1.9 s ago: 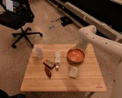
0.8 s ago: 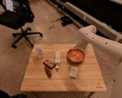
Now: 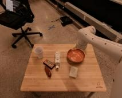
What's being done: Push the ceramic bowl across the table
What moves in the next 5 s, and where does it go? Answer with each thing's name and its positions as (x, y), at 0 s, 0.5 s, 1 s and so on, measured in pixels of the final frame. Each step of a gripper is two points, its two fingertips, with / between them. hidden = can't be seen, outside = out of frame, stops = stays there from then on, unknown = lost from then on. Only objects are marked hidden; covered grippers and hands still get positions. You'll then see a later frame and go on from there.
robot's right gripper: (84, 53)/(71, 49) (83, 52)/(71, 49) (83, 52)/(71, 50) (83, 52)/(71, 50) (83, 51)/(71, 50) (83, 51)/(71, 50) (84, 51)/(71, 50) (84, 51)/(71, 51) (84, 51)/(71, 51) (85, 51)/(72, 51) (85, 50)/(72, 51)

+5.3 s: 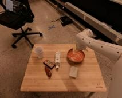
robot's right gripper: (85, 50)/(73, 51) (86, 50)/(73, 52) (86, 50)/(74, 52) (87, 50)/(75, 52) (87, 49)/(75, 52) (87, 49)/(75, 52) (87, 48)/(76, 51) (87, 48)/(76, 51) (87, 47)/(76, 51) (86, 49)/(77, 55) (85, 51)/(76, 58)

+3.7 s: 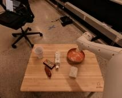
robot's right gripper: (87, 48)/(76, 51) (88, 48)/(77, 53) (85, 50)/(76, 56) (84, 52)/(76, 59) (83, 54)/(75, 62) (82, 54)/(75, 62) (82, 51)/(75, 59) (82, 50)/(75, 58) (83, 49)/(76, 57) (81, 51)/(75, 60) (80, 53)/(75, 62)

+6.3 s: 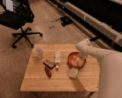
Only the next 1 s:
red ceramic bowl: (77, 60) (78, 61) (79, 63)
beige sponge: (74, 73) (74, 75) (75, 76)
robot's right gripper: (86, 57)/(80, 66) (88, 58)/(83, 67) (91, 59)/(85, 67)

